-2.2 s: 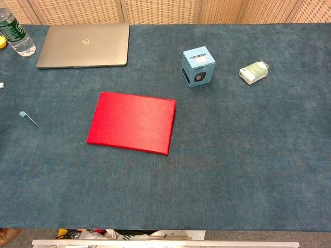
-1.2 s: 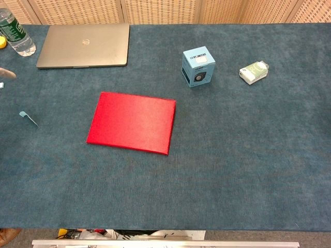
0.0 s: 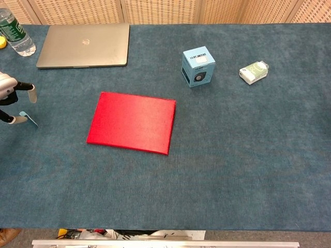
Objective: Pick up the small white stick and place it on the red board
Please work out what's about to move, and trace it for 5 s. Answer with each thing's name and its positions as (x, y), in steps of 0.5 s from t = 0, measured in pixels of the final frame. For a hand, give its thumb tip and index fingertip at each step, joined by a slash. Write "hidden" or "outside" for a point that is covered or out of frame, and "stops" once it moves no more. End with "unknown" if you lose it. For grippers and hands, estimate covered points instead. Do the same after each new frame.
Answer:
small white paper strip: (28, 118) (28, 118) (28, 118) (28, 118) (29, 117) (29, 118) (29, 117) (41, 109) (78, 109) (110, 121) (122, 127)
silver robot hand: (27, 119)/(34, 102) (31, 118)/(37, 109) (30, 121)/(36, 113) (29, 122)/(32, 116) (31, 119)/(32, 116) (31, 119)/(31, 116) (30, 118)/(30, 116) (42, 110)/(42, 108) (77, 111)/(78, 108) (109, 121)/(111, 119) (118, 118)/(121, 116)

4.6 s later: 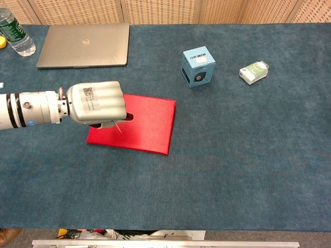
small white paper strip: (115, 123) (123, 128) (125, 129) (125, 129) (125, 129) (125, 129) (125, 129) (125, 129) (124, 128) (122, 125) (121, 123)
silver robot hand: (115, 123)/(117, 121) (118, 117)/(122, 115) (109, 116)/(125, 103) (130, 117)/(136, 93) (124, 114)/(141, 90) (115, 114)/(134, 97) (107, 121)/(127, 113) (102, 126)/(122, 123) (102, 124)/(121, 121) (101, 123)/(120, 120) (100, 121)/(119, 118)

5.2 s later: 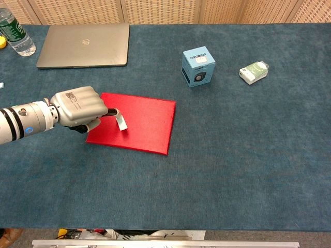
small white paper strip: (121, 122) (120, 121) (119, 120) (119, 120) (118, 119) (118, 118) (117, 117) (114, 115) (114, 116) (117, 121) (118, 124)

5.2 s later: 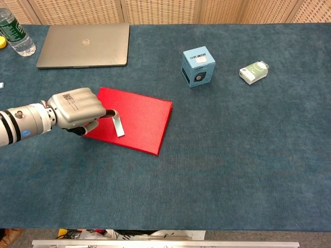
small white paper strip: (118, 126) (118, 126) (117, 123) (116, 121) (116, 121) (116, 120) stops
silver robot hand: (98, 122)/(116, 119) (98, 123)/(116, 119) (96, 117)/(114, 114) (94, 117)/(113, 114) (95, 116)/(114, 113) (97, 116)/(115, 113) (97, 116)/(115, 112) (95, 115)/(114, 112) (94, 116)/(112, 113) (84, 106)/(104, 99) (71, 92)/(93, 80)

